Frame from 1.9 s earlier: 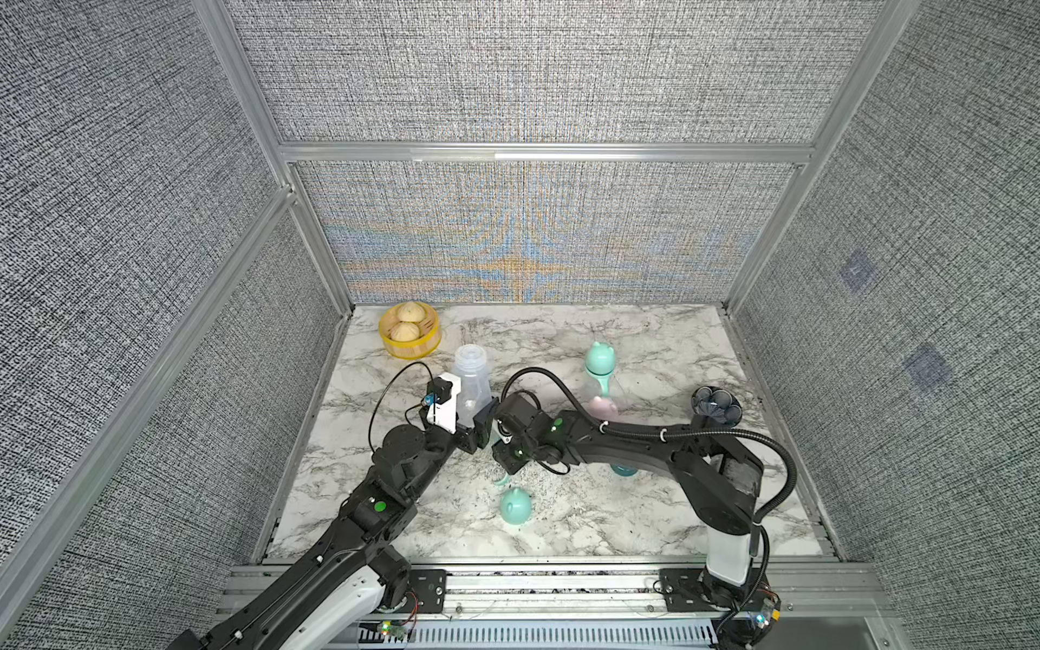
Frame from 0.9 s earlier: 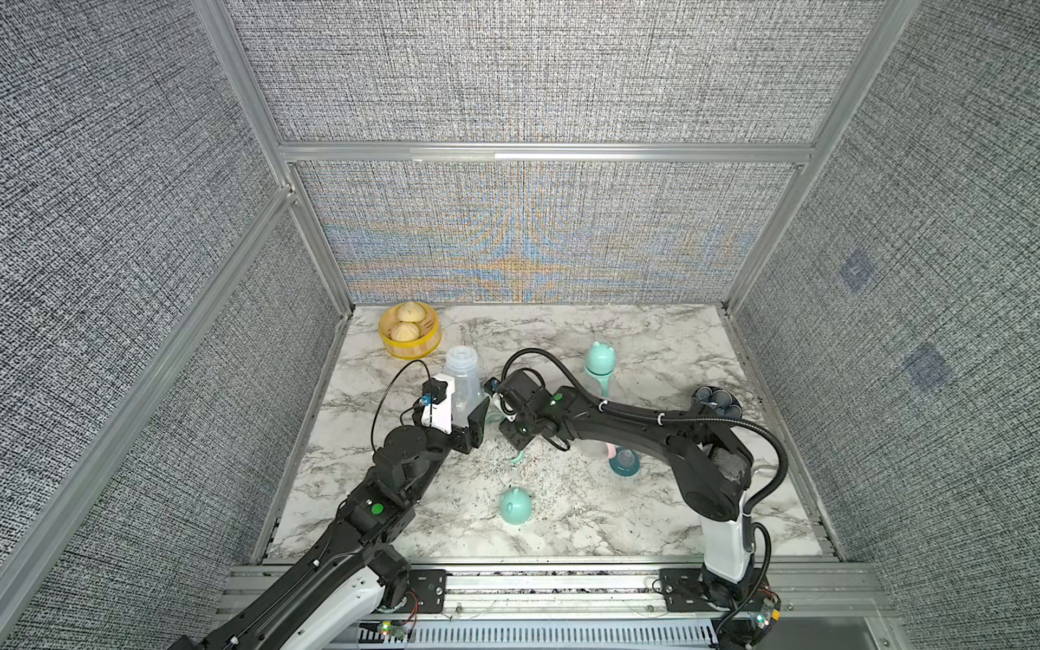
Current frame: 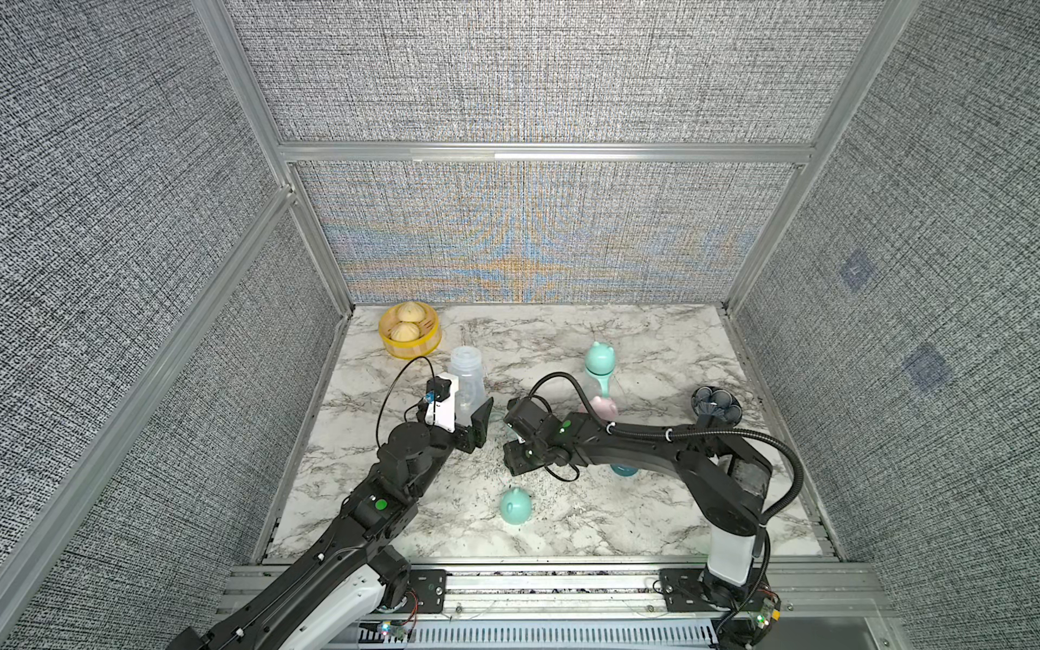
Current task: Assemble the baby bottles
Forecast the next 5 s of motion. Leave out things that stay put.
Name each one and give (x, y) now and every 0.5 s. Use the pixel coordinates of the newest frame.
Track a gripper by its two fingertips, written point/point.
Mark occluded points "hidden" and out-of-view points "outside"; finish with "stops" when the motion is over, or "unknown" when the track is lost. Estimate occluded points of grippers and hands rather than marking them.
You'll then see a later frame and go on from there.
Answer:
clear baby bottle body: (468, 385) (466, 385) (466, 386) (467, 387) (474, 389) (499, 391) (516, 392) hidden hidden hidden (518, 393)
mint handle ring: (515, 432) (514, 427) (514, 427) (515, 423) (522, 394) (532, 362) (532, 357) (532, 362) (532, 366) stops
robot's left gripper: (456, 388)/(490, 399) (454, 389)/(489, 400) (454, 389)/(489, 400) (455, 389)/(490, 401) (461, 392)/(494, 405) (486, 394)/(516, 412) (519, 390)/(543, 412) stops
robot's right gripper: (505, 459)/(525, 451) (498, 446)/(516, 442) (499, 441)/(509, 440) (513, 442)/(515, 441) (530, 412)/(533, 412) (563, 372)/(565, 371) (571, 364)/(574, 362) (564, 362)/(566, 361) (564, 366)/(566, 364) (557, 376)/(562, 373) (549, 385)/(577, 362)

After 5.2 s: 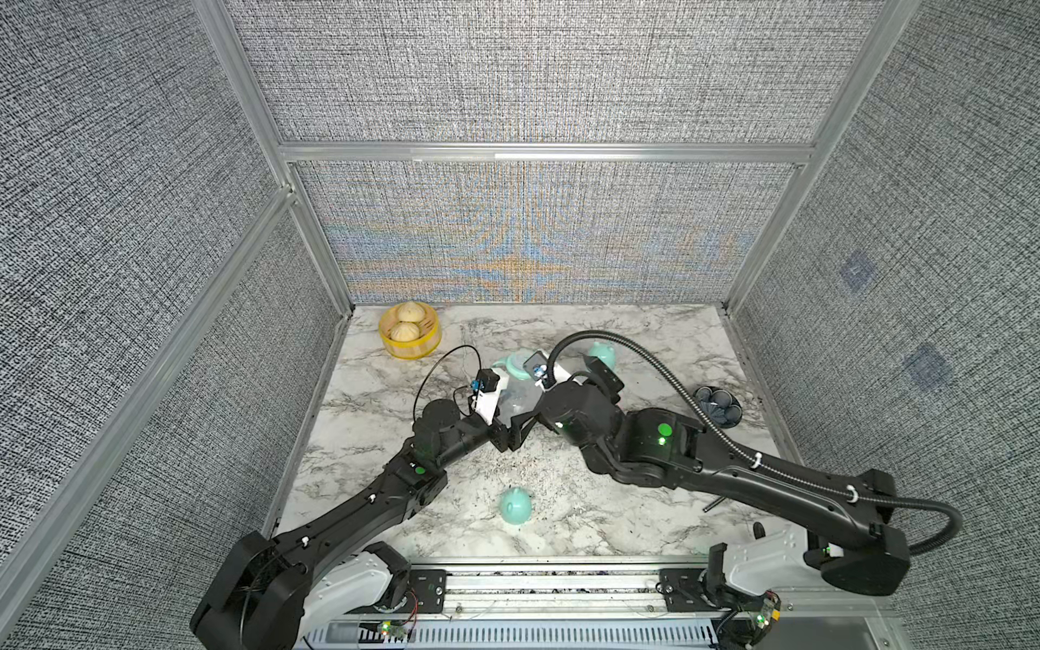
clear baby bottle body: (518, 393) (520, 388) (521, 389) (522, 390) (522, 390) (523, 390) (523, 390) (523, 392) (524, 394) (530, 406) (535, 416)
mint handle ring: (523, 369) (526, 369) (528, 370) (529, 370) (530, 370) (530, 370) (530, 371) (531, 372) (533, 375) (540, 387) (544, 398)
robot's left gripper: (516, 389)/(541, 410) (515, 386)/(540, 408) (519, 385)/(543, 409) (519, 386)/(543, 410) (519, 387)/(543, 410) (520, 388)/(543, 411) (520, 387)/(544, 411) (520, 388)/(543, 413) (520, 389)/(543, 413) (526, 401)/(547, 427) (534, 408)/(551, 437)
robot's right gripper: (554, 389)/(592, 359) (613, 424)/(657, 405) (628, 460)/(670, 458) (620, 450)/(655, 455) (633, 444)/(665, 451) (625, 446)/(662, 451) (618, 453)/(653, 457) (625, 453)/(655, 458) (623, 455)/(652, 460) (630, 434)/(658, 438) (631, 404)/(660, 402)

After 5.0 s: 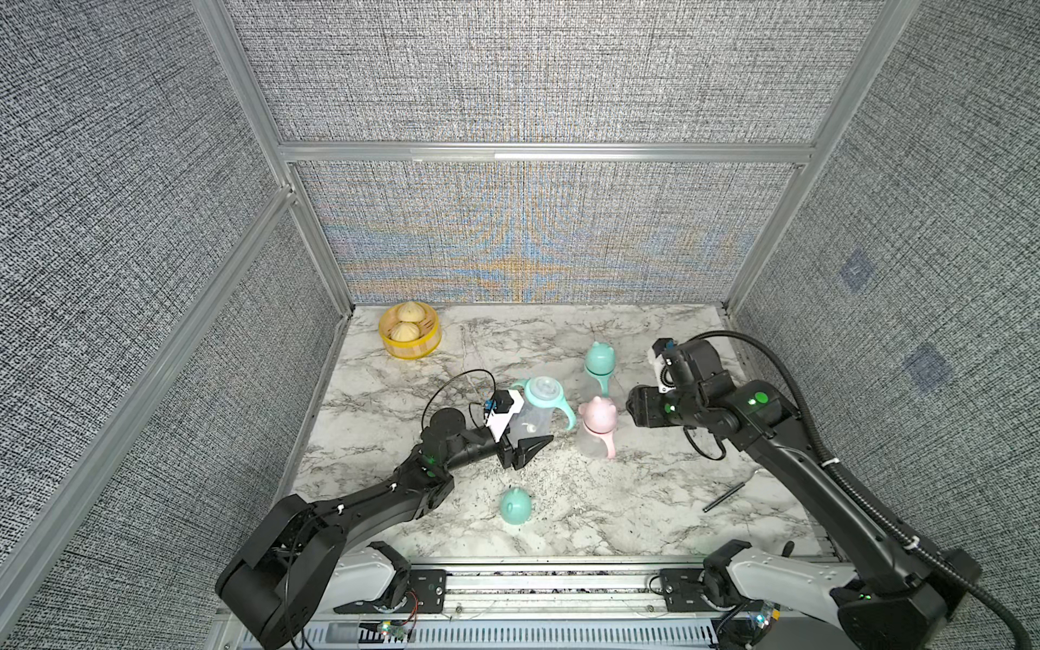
clear baby bottle body: (535, 416) (535, 418) (530, 416) (531, 421) (533, 426) (533, 435) (533, 442) (533, 444) (533, 442) (533, 440) (536, 431)
mint handle ring: (544, 398) (544, 401) (531, 395) (536, 401) (541, 406) (543, 419) (545, 427) (546, 429) (543, 427) (543, 426) (543, 416)
dark teal nipple collar: hidden (588, 405) (572, 411) (563, 406) (554, 401) (551, 409) (550, 418) (551, 421) (548, 421) (548, 418) (551, 408)
robot's left gripper: (534, 408)/(551, 437) (535, 409)/(552, 440) (532, 409)/(549, 440) (533, 412)/(550, 443) (535, 414)/(551, 446) (535, 424)/(551, 457) (534, 425)/(549, 459) (533, 424)/(549, 457) (523, 419)/(544, 450) (523, 417)/(546, 446) (526, 408)/(550, 436)
robot's right gripper: (631, 404)/(660, 402) (584, 416)/(606, 401) (567, 422)/(587, 406) (568, 410)/(587, 393) (553, 416)/(570, 396) (548, 422)/(565, 402) (548, 431)/(567, 413) (547, 431)/(567, 414) (537, 425)/(564, 418) (534, 420)/(567, 421) (534, 416)/(571, 415)

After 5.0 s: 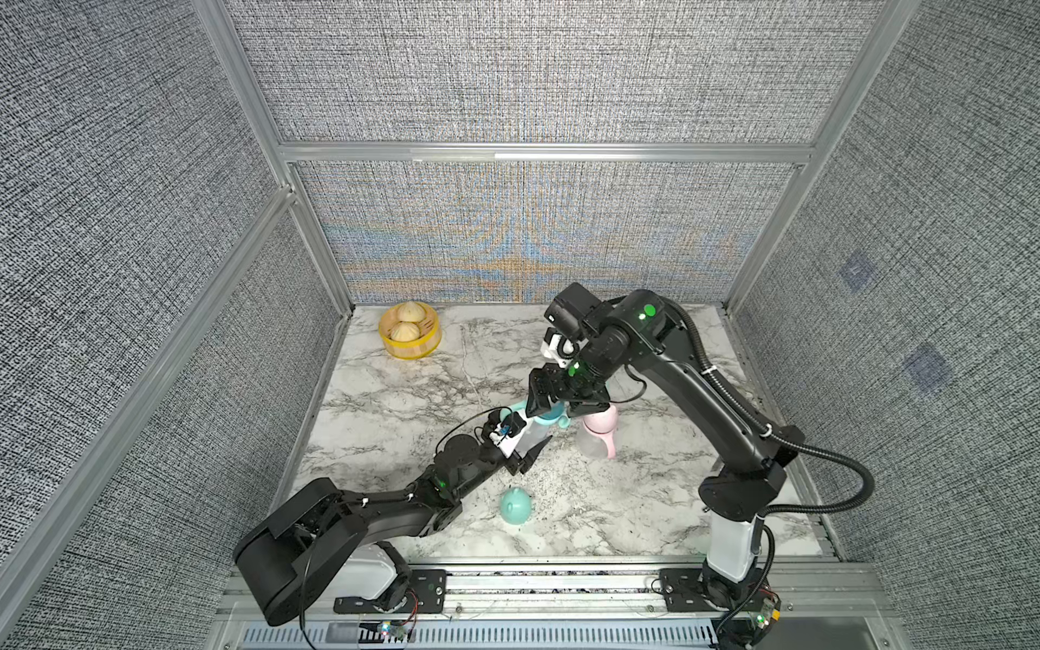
clear baby bottle body: (536, 431) (541, 422) (549, 422) (549, 423) (551, 424) (550, 423) (543, 415) (532, 404) (529, 403) (551, 416) (556, 419)
mint handle ring: (543, 416) (544, 406) (557, 405) (558, 405) (562, 406) (558, 404) (547, 396) (528, 386) (526, 385) (557, 400) (562, 403)
dark teal nipple collar: (551, 408) (551, 393) (561, 390) (561, 390) (562, 392) (560, 390) (552, 382) (540, 373) (536, 370) (559, 382) (564, 385)
robot's left gripper: (526, 408)/(550, 436) (540, 406)/(562, 435) (553, 408)/(570, 441) (556, 412)/(571, 445) (556, 413)/(571, 446) (556, 413)/(571, 446) (543, 395)/(565, 425) (524, 385)/(553, 408) (520, 389)/(549, 409) (554, 403)/(572, 433) (564, 410)/(576, 442)
robot's right gripper: (534, 416)/(571, 415) (564, 426)/(596, 410) (565, 412)/(591, 383) (557, 403)/(581, 377) (554, 401)/(575, 377) (553, 402)/(572, 382) (544, 389)/(567, 373) (530, 372)/(560, 369) (549, 377)/(586, 366) (573, 400)/(596, 379) (563, 404)/(581, 380)

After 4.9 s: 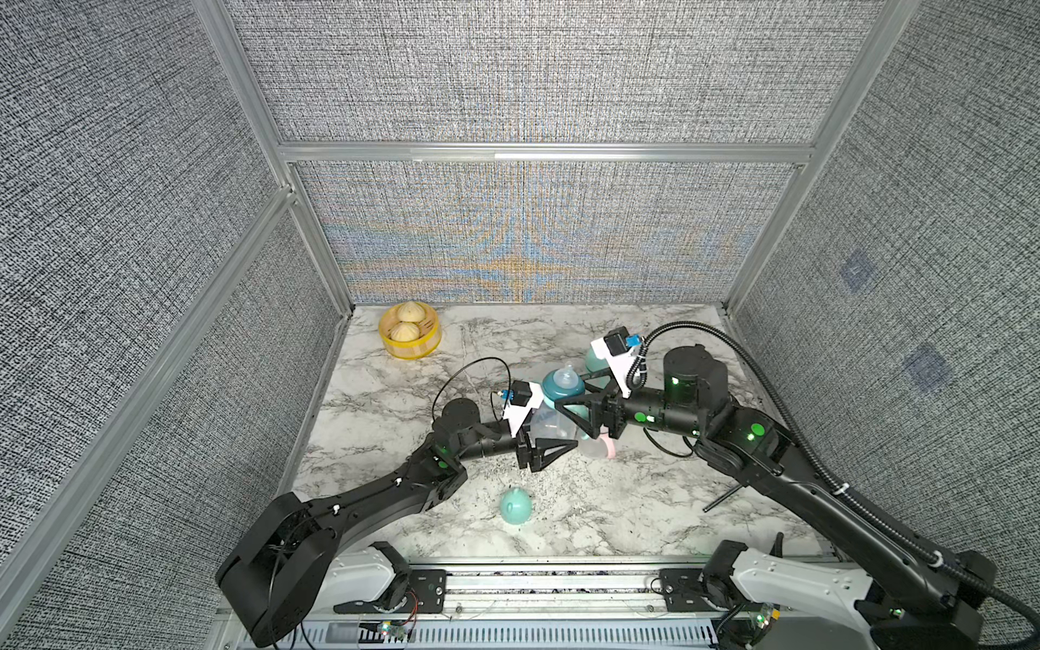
clear baby bottle body: (556, 419) (555, 419) (551, 414) (541, 401) (540, 401) (548, 413) (559, 419) (559, 419) (558, 418) (544, 404) (538, 400)
mint handle ring: (562, 403) (563, 405) (559, 401) (548, 387) (547, 386) (556, 405) (564, 408) (564, 408) (564, 406) (551, 389) (547, 387)
dark teal nipple collar: (564, 385) (564, 386) (561, 381) (548, 367) (551, 368) (562, 379) (570, 385) (570, 385) (569, 384) (555, 368) (549, 367)
robot's left gripper: (564, 409)/(576, 442) (564, 414)/(576, 446) (554, 402)/(572, 432) (538, 384)/(565, 408) (529, 386)/(558, 408) (554, 404)/(572, 432) (569, 413)/(579, 444) (569, 414)/(579, 444) (567, 412)/(578, 442) (549, 393)/(570, 419) (532, 394)/(558, 415)
robot's right gripper: (565, 405)/(582, 382) (556, 398)/(572, 378) (555, 392)/(573, 377) (537, 364)/(565, 361) (537, 360)/(572, 352) (571, 394)/(593, 374) (569, 397)/(587, 376) (566, 395)/(582, 375) (565, 392)/(578, 378) (545, 379)/(569, 367) (543, 384)/(558, 379)

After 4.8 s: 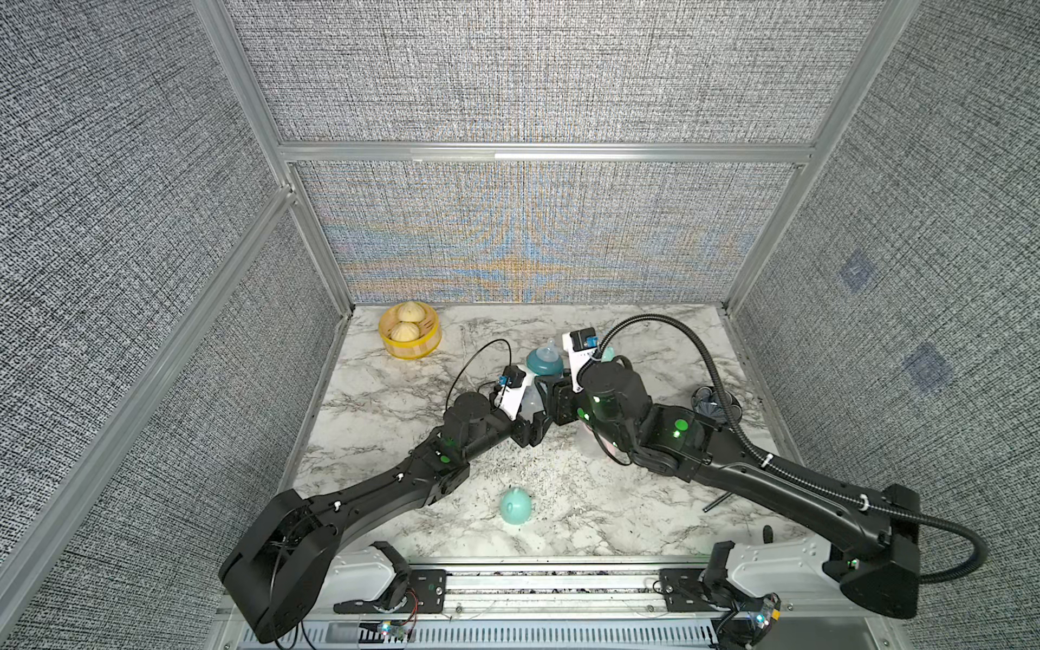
clear baby bottle body: (536, 395) (540, 404) (542, 410) (540, 419) (540, 417) (541, 412) (537, 412) (532, 412) (527, 417) (523, 424) (523, 426)
mint handle ring: (543, 379) (550, 395) (551, 401) (552, 410) (551, 409) (552, 404) (545, 407) (535, 411) (529, 416) (525, 422) (526, 425)
dark teal nipple collar: (546, 359) (552, 373) (554, 381) (552, 391) (553, 389) (552, 384) (543, 388) (531, 393) (524, 399) (520, 405) (519, 406)
robot's left gripper: (535, 389)/(560, 410) (538, 396)/(562, 421) (544, 399)/(566, 426) (541, 407)/(562, 434) (539, 403)/(561, 431) (539, 400)/(561, 427) (510, 396)/(546, 420) (468, 410)/(510, 422) stops
robot's right gripper: (540, 380)/(565, 373) (552, 378)/(582, 367) (547, 386)/(578, 376) (542, 385)/(564, 379) (543, 384)/(570, 380) (543, 381)/(560, 379) (532, 372)/(555, 364) (517, 388)/(540, 376) (508, 402)/(529, 388) (506, 406)/(528, 393) (497, 404)/(526, 384)

